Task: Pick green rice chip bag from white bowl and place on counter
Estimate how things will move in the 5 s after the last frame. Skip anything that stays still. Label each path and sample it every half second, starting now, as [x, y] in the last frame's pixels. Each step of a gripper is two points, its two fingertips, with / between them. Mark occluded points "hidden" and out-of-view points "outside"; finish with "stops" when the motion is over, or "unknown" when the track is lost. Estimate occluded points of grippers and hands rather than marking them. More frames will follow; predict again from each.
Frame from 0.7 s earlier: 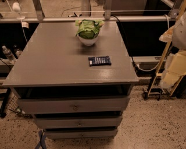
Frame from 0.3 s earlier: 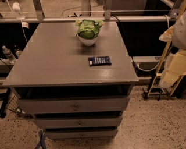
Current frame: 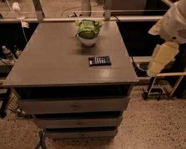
robot gripper with yellow fingers: [151, 74]/[149, 32] [125, 54]/[130, 19] [108, 45]/[118, 13] [99, 42]/[111, 13] [96, 41]/[107, 14] [91, 39]/[101, 15] [86, 40]/[95, 17] [83, 41]/[91, 19] [81, 42]/[89, 20] [81, 41]/[86, 26] [83, 37]/[85, 31]

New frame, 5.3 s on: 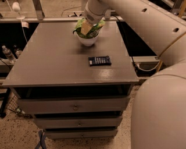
green rice chip bag: [89, 28] [90, 23] [92, 17] [91, 16] [78, 23] [60, 34] [47, 47] [47, 52] [47, 54] [47, 53] [46, 54]
robot gripper with yellow fingers: [84, 35]/[85, 31] [86, 29]/[88, 26] [89, 23]/[90, 20] [89, 22]/[90, 19] [79, 28]/[80, 26] [65, 39]/[64, 36] [53, 51]/[53, 48] [52, 56]/[52, 52] [52, 57]/[52, 54] [52, 59]/[52, 51] [53, 65]/[54, 44]

